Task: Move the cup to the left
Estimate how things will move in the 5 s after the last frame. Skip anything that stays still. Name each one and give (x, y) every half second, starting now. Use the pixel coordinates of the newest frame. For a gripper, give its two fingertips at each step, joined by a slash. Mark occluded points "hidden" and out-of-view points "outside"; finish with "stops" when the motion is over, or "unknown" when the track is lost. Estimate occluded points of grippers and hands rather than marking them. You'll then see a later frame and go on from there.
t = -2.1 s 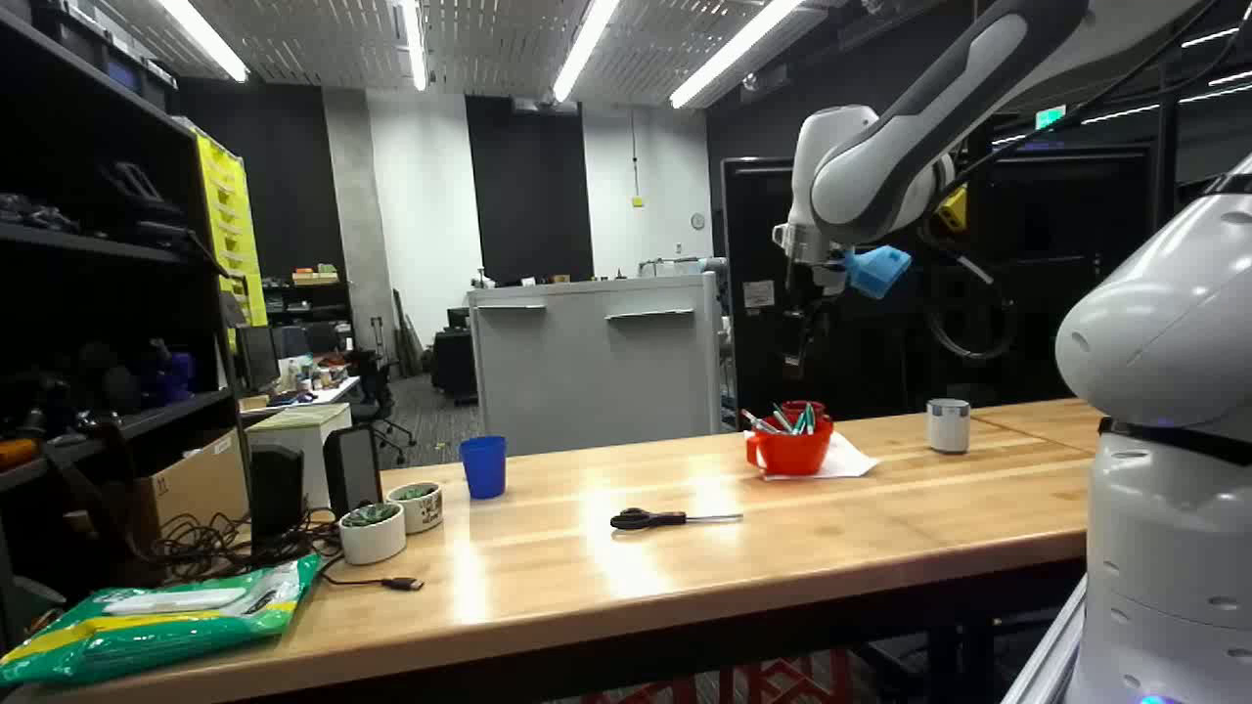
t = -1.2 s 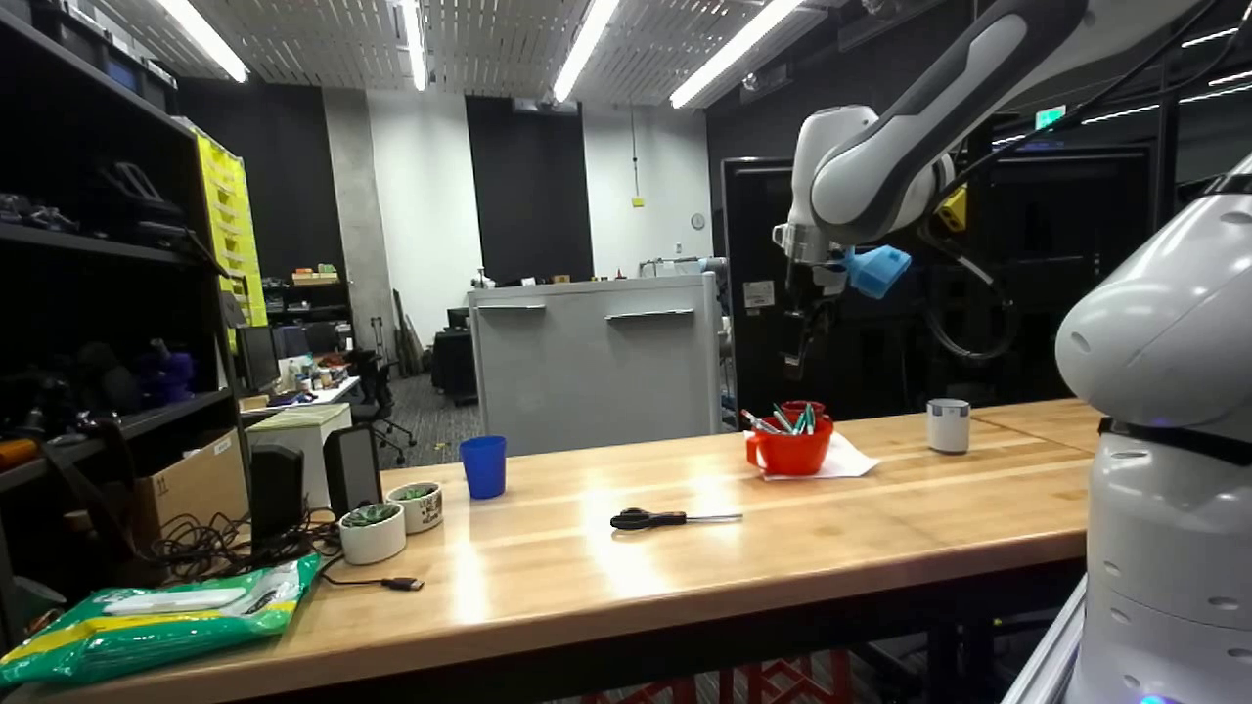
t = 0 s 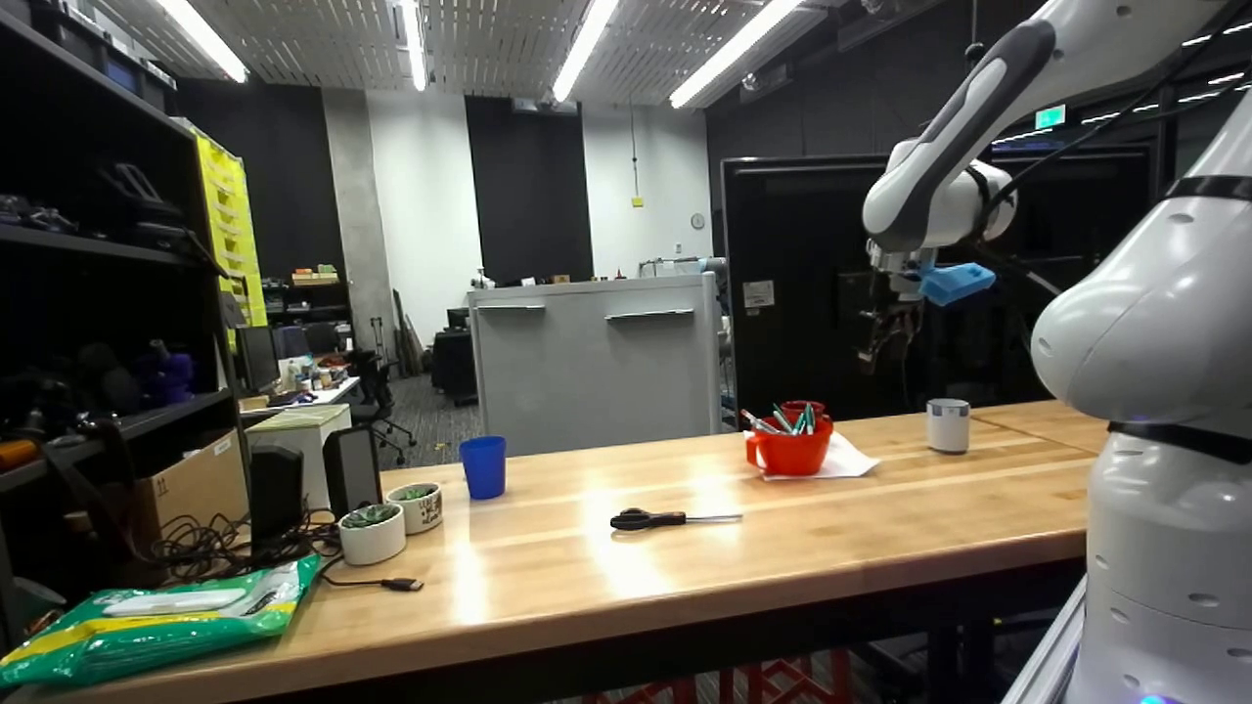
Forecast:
gripper: (896, 360)/(866, 374) (902, 359)/(875, 373) (907, 360)/(880, 374) (936, 366)/(903, 377) (955, 371)/(922, 380) (945, 377)/(916, 387) (933, 396)/(906, 404) (927, 397)/(901, 403) (931, 397)/(905, 402) (939, 401)/(910, 405) (939, 410)/(910, 413)

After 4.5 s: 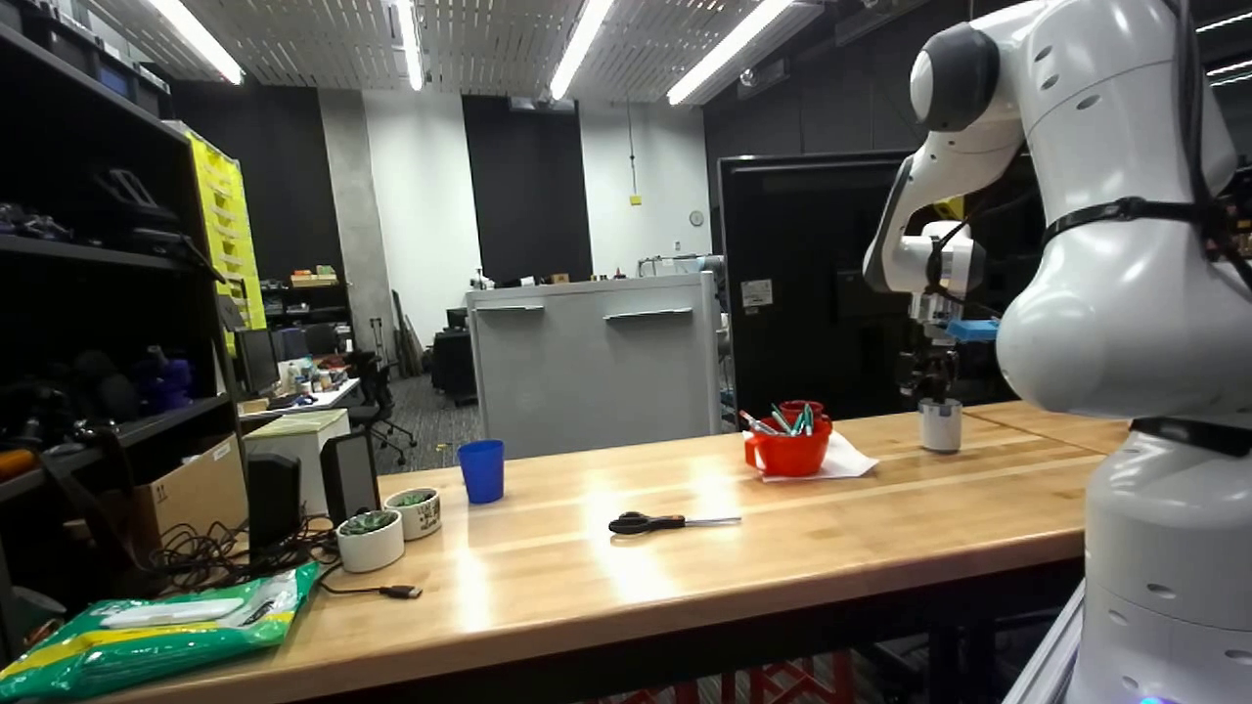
white mug: (939, 424) (941, 426) (943, 429) (944, 429) (939, 426) (916, 401) (866, 360) (781, 337) (745, 336) (728, 348) (709, 363)
gripper: (939, 402)/(910, 406) (939, 411)/(910, 414) (945, 421)/(915, 425) (937, 425)/(924, 428) (930, 417)/(928, 418) (922, 402)/(921, 403) (866, 353)/(865, 354) (776, 326)/(776, 328) (739, 331)/(739, 332) (742, 338)/(742, 339) (719, 355)/(720, 357)

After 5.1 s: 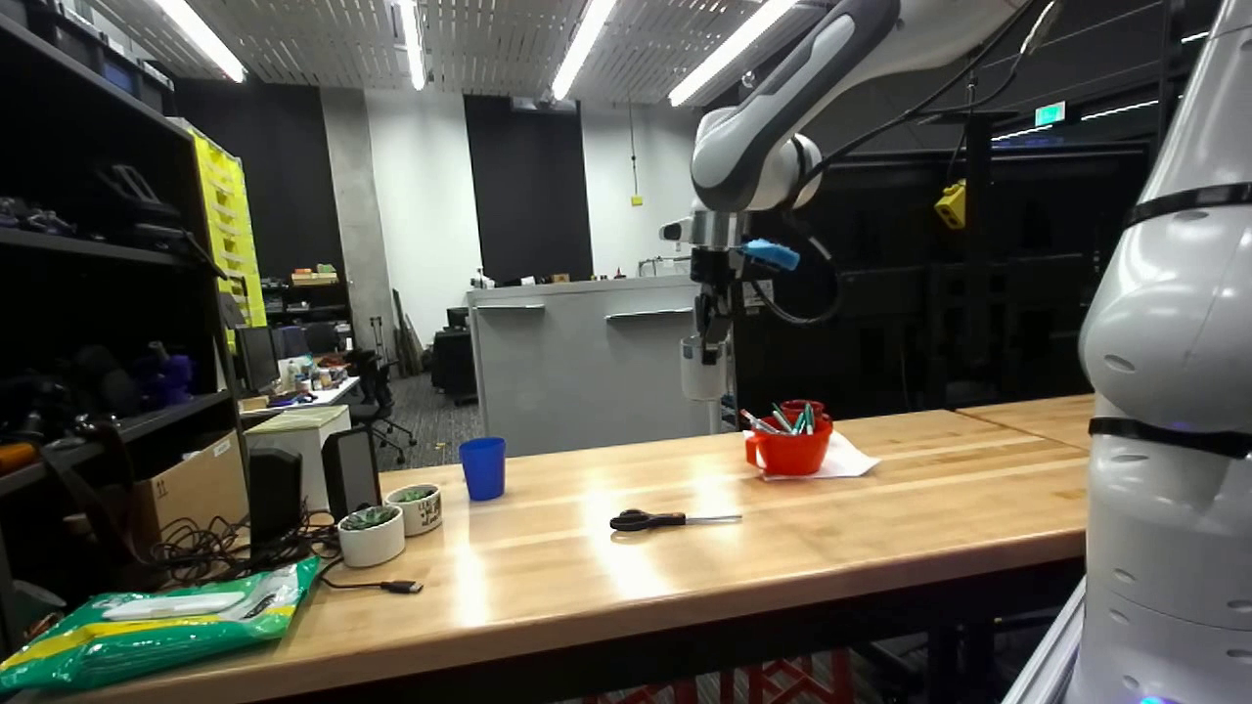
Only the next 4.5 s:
white mug: (704, 368) (647, 409) (581, 436) (531, 449) (484, 465) (466, 496) (460, 505) stops
gripper: (707, 364)/(708, 365) (651, 405)/(652, 406) (585, 430)/(586, 432) (530, 439)/(531, 441) (484, 456)/(484, 458) (463, 495)/(463, 497) (455, 482)/(453, 492) (461, 442)/(456, 464) (535, 373)/(517, 392) (654, 353)/(626, 367)

